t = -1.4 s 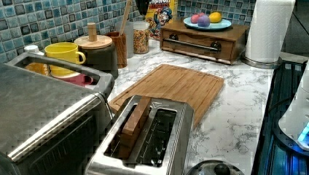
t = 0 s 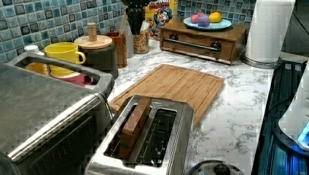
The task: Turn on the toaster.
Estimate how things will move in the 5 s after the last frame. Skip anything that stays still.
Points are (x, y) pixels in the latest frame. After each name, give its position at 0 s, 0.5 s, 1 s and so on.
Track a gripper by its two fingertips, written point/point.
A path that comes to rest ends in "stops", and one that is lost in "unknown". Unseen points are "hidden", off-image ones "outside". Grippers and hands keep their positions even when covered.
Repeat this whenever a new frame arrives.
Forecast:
brown toy toast slice: (134, 127) (134, 127) (134, 127) (134, 127) (134, 127) (134, 127) (133, 131) (132, 136) (129, 143) stops
black robot gripper: (135, 34)/(137, 33) (143, 46)/(144, 44) (153, 66)/(154, 64) (173, 89)/(174, 87) (170, 89)/(171, 87) (169, 95)/(170, 93) (167, 104)/(168, 102) (164, 112)/(165, 110) (161, 121)/(162, 119) (159, 119)/(160, 117) (159, 119)/(160, 117)

